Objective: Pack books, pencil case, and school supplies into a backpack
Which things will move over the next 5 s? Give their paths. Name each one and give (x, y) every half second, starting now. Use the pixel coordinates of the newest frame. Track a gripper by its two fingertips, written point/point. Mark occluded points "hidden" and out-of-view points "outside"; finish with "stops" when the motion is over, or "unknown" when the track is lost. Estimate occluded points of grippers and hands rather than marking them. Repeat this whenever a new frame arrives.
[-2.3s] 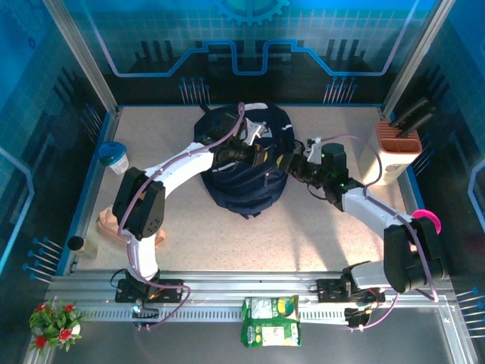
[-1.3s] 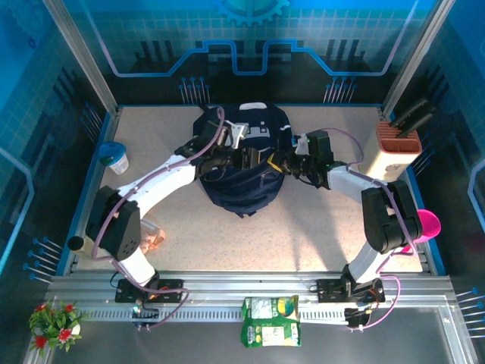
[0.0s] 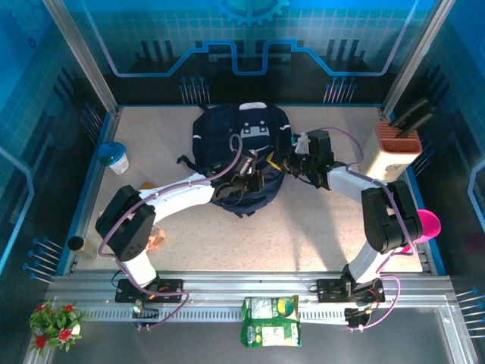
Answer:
navy blue backpack: (242, 158) (245, 158) (250, 156) (252, 156) (254, 157) (252, 157) (249, 157) stops
pink pencil case: (130, 230) (130, 230) (130, 230) (130, 230) (130, 230) (130, 230) (130, 230) (130, 230) (160, 222) (192, 213) (202, 210)
brown wallet: (147, 196) (147, 196) (147, 196) (147, 196) (147, 196) hidden hidden hidden hidden (170, 177) (170, 177)
left gripper: (263, 179)/(263, 181) (235, 189)/(235, 191) (252, 184)/(252, 186) (259, 184)/(259, 186) (239, 184)/(238, 186) (218, 192)/(214, 196) (196, 201)/(190, 208) (175, 211)/(165, 219) (199, 207)/(192, 213) (227, 201)/(223, 205) (209, 201)/(201, 208)
right gripper: (268, 158)/(267, 161) (278, 157)/(276, 160) (276, 157)/(274, 160) (277, 160)/(276, 163) (283, 159)/(282, 162) (281, 159)/(279, 164) (278, 158)/(275, 166) (275, 157)/(272, 168) stops

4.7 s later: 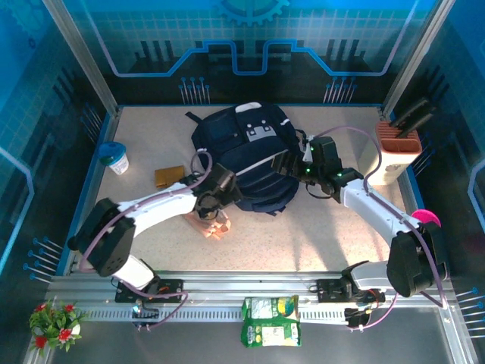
pink pencil case: (202, 210) (202, 210) (202, 210) (203, 203) (217, 168) (239, 147) (270, 143) (300, 138) (313, 139) (316, 142) (321, 145)
left gripper: (236, 199)/(233, 202) (198, 201)/(188, 210) (195, 207)/(187, 214) (193, 201)/(190, 203) (207, 173)/(205, 175) (224, 159)/(223, 162) (245, 160)/(243, 166) (266, 161)/(264, 169) (273, 166)/(271, 174) (274, 175)/(271, 178) (261, 161)/(258, 162)
right gripper: (276, 156)/(272, 168) (276, 156)/(272, 168) (276, 156)/(272, 168) (273, 156)/(269, 168) (253, 161)/(250, 174) (254, 163)/(251, 174) (278, 160)/(276, 168) (302, 157)/(300, 161) (312, 159)/(310, 162) (315, 163)/(314, 166) (319, 164)/(318, 167)

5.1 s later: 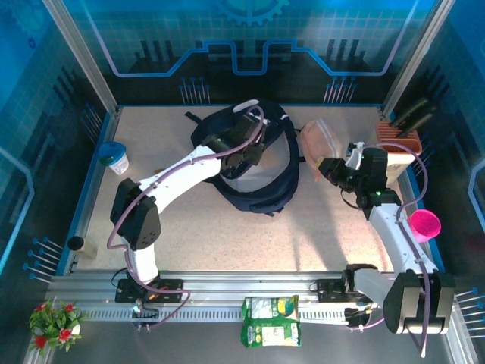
pink pencil case: (321, 146) (299, 159) (289, 161) (277, 160) (259, 147) (258, 149) (258, 150) hidden hidden hidden hidden
left gripper: (259, 158)/(256, 160) (261, 158)/(258, 159) (261, 157)/(258, 158) (262, 155)/(259, 156) (263, 149)/(260, 150) (263, 146)/(259, 149) (253, 144)/(250, 153) (231, 153)/(230, 165) (221, 162)/(213, 180) (221, 160)/(217, 173) (223, 159)/(223, 167)
right gripper: (320, 164)/(318, 167) (292, 167)/(290, 170) (286, 169)/(285, 172) (278, 168)/(276, 171) (263, 154)/(260, 158) (270, 151)/(266, 163) (291, 156)/(291, 167) (296, 158)/(294, 168) (292, 159)/(289, 170) (284, 158)/(281, 168) (278, 155)/(275, 165)

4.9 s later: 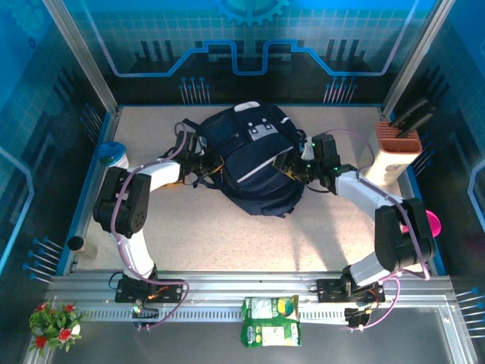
navy blue backpack: (252, 157) (256, 155) (259, 153) stops
left gripper: (221, 158)/(221, 168) (230, 160)/(231, 165) (239, 161)/(240, 164) (245, 161)/(246, 164) (245, 161)/(246, 164) (245, 162)/(246, 165) (244, 161)/(245, 164) (242, 161)/(242, 164) (239, 161)/(240, 164) stops
right gripper: (277, 157)/(274, 167) (282, 148)/(280, 159) (280, 149)/(278, 160) (248, 178)/(248, 189) (244, 173)/(244, 185) (243, 171)/(243, 184) (242, 172)/(243, 183) (242, 174)/(243, 181) (242, 175)/(243, 179) (245, 175)/(246, 180) (248, 174)/(248, 181)

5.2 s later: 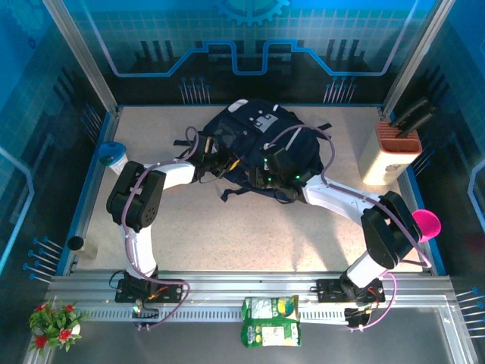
right gripper: (249, 174)/(249, 181) (245, 174)/(247, 186) (243, 172)/(245, 183) (244, 175)/(245, 181) (246, 179)/(246, 182) stops

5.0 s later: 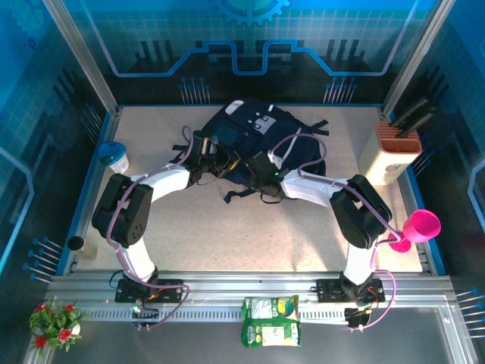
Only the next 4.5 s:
navy blue backpack: (261, 149) (261, 150) (255, 149) (249, 148) (242, 146) (241, 148) (241, 149) (243, 149) (250, 150) (258, 152)
left gripper: (239, 157)/(240, 160) (239, 156)/(240, 159) (230, 158)/(228, 166) (220, 159)/(215, 174) (211, 161)/(201, 181) (223, 168)/(215, 185) (226, 170)/(223, 179) (227, 168)/(228, 171) (224, 160)/(224, 165) (214, 157)/(213, 163)
right gripper: (249, 180)/(250, 184) (254, 177)/(257, 187) (249, 180)/(251, 188) (243, 182)/(245, 188) (238, 185)/(239, 188) (232, 186)/(233, 189) (252, 183)/(253, 186) (274, 180)/(274, 183) (267, 184)/(268, 188) (254, 189)/(255, 195)

